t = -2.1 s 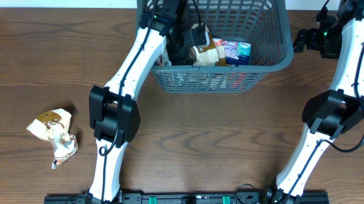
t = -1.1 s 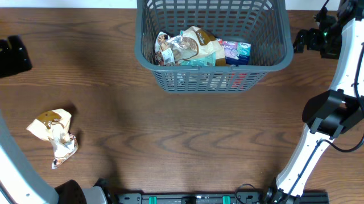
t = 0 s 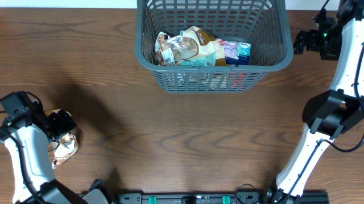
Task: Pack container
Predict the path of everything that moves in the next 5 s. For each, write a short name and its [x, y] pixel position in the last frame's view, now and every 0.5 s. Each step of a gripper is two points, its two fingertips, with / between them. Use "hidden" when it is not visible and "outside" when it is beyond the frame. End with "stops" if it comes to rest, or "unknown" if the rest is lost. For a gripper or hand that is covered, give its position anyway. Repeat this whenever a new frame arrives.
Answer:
cream and brown snack bag: [55, 136] [55, 136] [58, 137] [64, 135] [114, 76] [164, 17] [197, 22] [205, 40] [209, 48] stops
robot's left gripper: [43, 142]/[69, 125] [44, 141]/[70, 124] [53, 147]/[77, 131] [67, 140]/[70, 138] [52, 71]/[55, 70] outside [195, 14]/[196, 17] [198, 32]/[201, 45] [186, 17]/[198, 43] outside [38, 22]/[82, 27]
robot's right gripper: [294, 53]/[321, 58] [294, 54]/[321, 59] [293, 55]/[321, 60] [293, 55]/[320, 61] [292, 55]/[319, 60] [290, 55]/[317, 60] [290, 55]/[317, 60] [290, 55]/[317, 60] [293, 45]/[320, 49] outside/[363, 0] [334, 20]/outside

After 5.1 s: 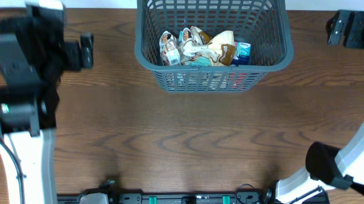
robot's left gripper: [43, 35]/[86, 40] [67, 90]/[106, 96] [74, 106]/[111, 112] [66, 121]/[106, 124] [68, 124]/[106, 126] stops
robot's right gripper: [332, 26]/outside [331, 58]/outside [305, 116]/[353, 117] [265, 131]/[298, 126] [264, 131]/[297, 125] [264, 131]/[297, 126] [258, 138]/[290, 130] [254, 121]/[286, 111] [256, 112]/[289, 108] [258, 115]/[291, 112] [267, 112]/[299, 116]

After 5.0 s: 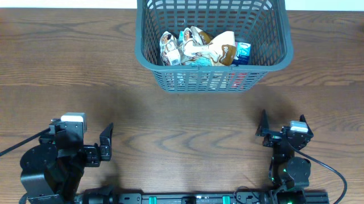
robot's left gripper: [67, 124]/[106, 126] [67, 124]/[106, 126] [67, 124]/[106, 126] [71, 130]/[110, 135] [82, 113]/[119, 119] [79, 112]/[114, 113] [83, 116]/[116, 116] stops

